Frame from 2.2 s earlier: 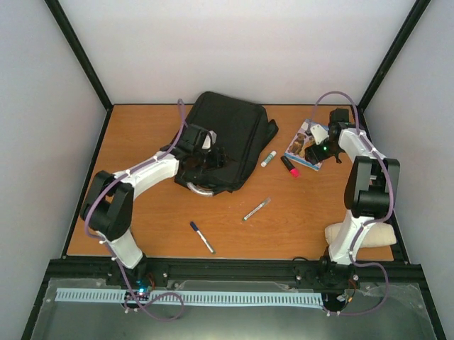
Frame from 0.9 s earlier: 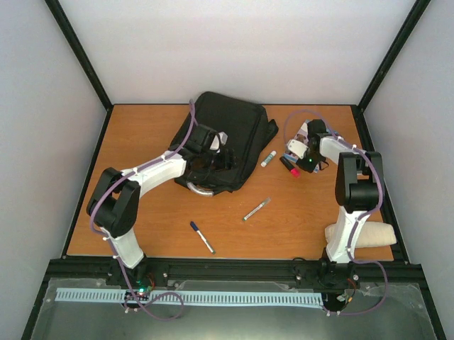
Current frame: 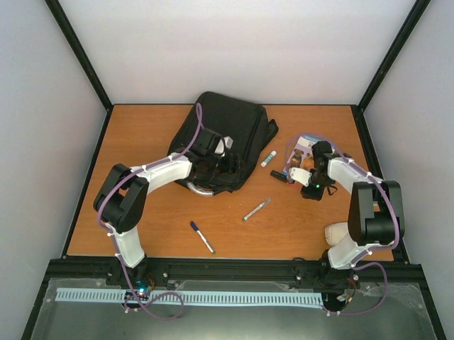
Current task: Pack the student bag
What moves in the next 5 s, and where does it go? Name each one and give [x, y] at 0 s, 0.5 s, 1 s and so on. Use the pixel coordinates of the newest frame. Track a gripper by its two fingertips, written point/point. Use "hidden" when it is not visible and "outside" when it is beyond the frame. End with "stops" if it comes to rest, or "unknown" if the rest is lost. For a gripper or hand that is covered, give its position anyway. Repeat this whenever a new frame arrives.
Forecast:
book with dogs on the cover: [304, 159] [307, 161] [307, 161] [307, 161] [308, 161] [311, 159] [311, 159] [314, 145] [296, 151] [260, 185] [252, 188]
robot's left gripper: [232, 171]/[247, 168] [263, 157]/[280, 158] [284, 159]/[299, 159] [283, 160]/[298, 158] [289, 163]/[302, 160] [298, 162]/[306, 159] [301, 163]/[302, 163] [306, 152]/[307, 152] [281, 154]/[282, 154] [243, 188]/[243, 188] [232, 192]/[234, 196]
robot's right gripper: [305, 197]/[307, 190] [320, 168]/[331, 161] [321, 170]/[330, 167] [322, 172]/[330, 170] [324, 171]/[332, 170] [325, 172]/[333, 170] [325, 171]/[333, 170] [342, 141]/[358, 137] [329, 136]/[342, 127] [285, 170]/[286, 158] [273, 174]/[272, 172]

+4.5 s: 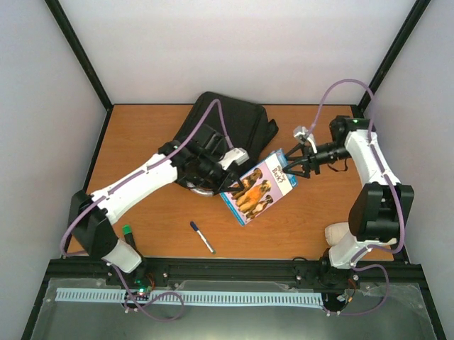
book with dogs on the cover: [258, 187] [252, 188] [254, 183] [243, 178] [194, 157] [152, 156] [154, 169] [163, 169] [176, 173] [191, 184] [207, 185]
robot's left gripper: [242, 188]/[243, 188] [231, 192]/[234, 196] [229, 196]/[232, 202] [225, 199]/[225, 200] [190, 177]/[191, 178] [153, 177]/[153, 177] [154, 190]/[154, 190] [162, 191]/[163, 191] [170, 194]/[171, 193] [183, 210]/[183, 210] [198, 203]/[198, 203]
robot's right gripper: [284, 170]/[285, 158] [273, 174]/[272, 172] [273, 166]/[272, 165] [269, 159]/[269, 153] [250, 155]/[254, 146] [209, 176]/[213, 162] [207, 180]/[210, 166] [210, 166]/[211, 164] [218, 137]/[219, 136] [225, 132]/[225, 132] [230, 132]/[230, 131]

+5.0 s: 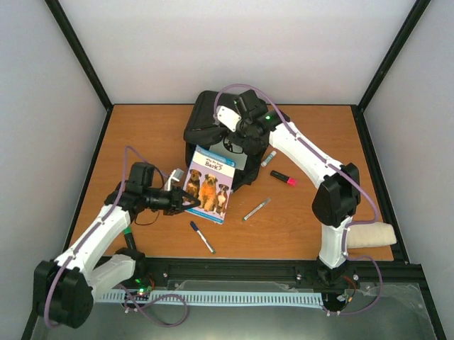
book with dogs on the cover: [209, 185] [222, 185] [230, 182] [232, 177] [228, 171] [226, 170] [224, 168] [223, 168] [225, 167] [231, 161] [235, 157]
robot's left gripper: [200, 204]/[200, 204] [211, 199]/[211, 199] [220, 200]/[220, 200] [224, 190]/[224, 190] [219, 187]/[220, 187] [211, 184]/[217, 180] [192, 184]/[205, 179] [201, 203]/[201, 203] [212, 195]/[212, 195] [217, 185]/[217, 185] [221, 180]/[221, 180]

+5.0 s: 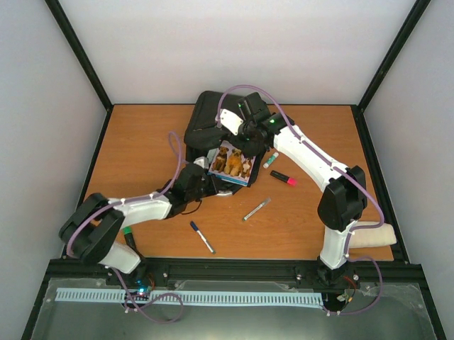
robot's left gripper: [221, 181]/[221, 181] [233, 191]/[233, 191] [243, 179]/[243, 179] [240, 176]/[240, 176] [235, 186]/[235, 186] [238, 180]/[238, 180] [239, 173]/[239, 173] [228, 179]/[231, 178] [186, 196]/[203, 192] [174, 167]/[191, 158] [184, 160]/[197, 153]
robot's right gripper: [229, 136]/[229, 135] [229, 136]/[229, 135] [229, 136]/[229, 135] [228, 137]/[229, 136] [228, 137]/[229, 136] [228, 137]/[228, 136] [228, 138]/[228, 137] [227, 141]/[228, 139] [234, 173]/[239, 162] [261, 154]/[274, 144] [250, 155]/[264, 149]

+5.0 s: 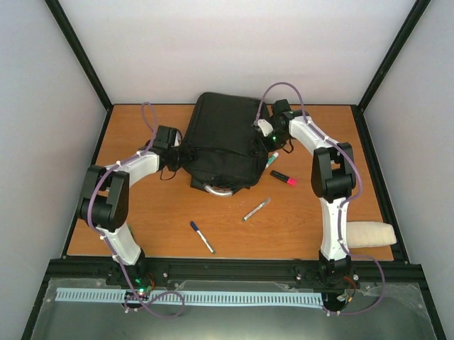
cream fabric pencil case: [360, 234] [360, 234] [360, 234] [360, 234] [360, 234] [360, 234] [360, 234] [358, 232] [336, 197] [331, 189] [331, 187]
robot's left gripper: [184, 161]/[197, 154] [191, 176]/[201, 171] [176, 182]/[194, 173] [173, 169]/[194, 162] [173, 168]/[194, 163] [175, 170]/[196, 165] [176, 171]/[197, 166] [176, 171]/[197, 166] [176, 172]/[196, 167] [176, 174]/[196, 170] [179, 174]/[198, 171]
robot's right gripper: [250, 155]/[263, 150] [241, 153]/[254, 147] [247, 151]/[261, 144] [300, 165]/[317, 155] [350, 195]/[371, 183] [372, 228]/[391, 210] [369, 246]/[376, 221] [361, 242]/[365, 217] [334, 203]/[345, 192] [325, 193]/[344, 183] [332, 200]/[350, 184]

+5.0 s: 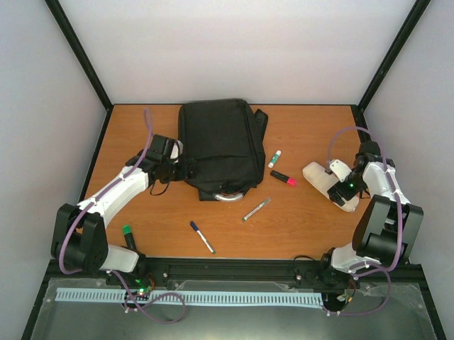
cream fabric pencil case: [331, 187] [331, 185] [330, 182] [328, 176] [324, 169] [302, 159] [298, 161] [292, 162] [273, 167] [255, 183] [244, 190]
robot's left gripper: [178, 174]/[198, 171] [181, 175]/[200, 172] [182, 171]/[201, 170] [185, 165]/[204, 166] [189, 161]/[207, 169] [214, 175]/[225, 189] [211, 176]/[221, 190] [216, 177]/[216, 177] [218, 163]/[218, 163] [217, 149]/[217, 149] [218, 144]/[218, 144]
robot's right gripper: [332, 200]/[350, 184] [334, 203]/[351, 186] [332, 205]/[350, 190] [335, 207]/[352, 193] [328, 186]/[338, 180] [302, 179]/[311, 175] [300, 182]/[308, 179] [297, 183]/[304, 180] [273, 186]/[278, 182] [266, 207]/[269, 201] [255, 211]/[258, 206]

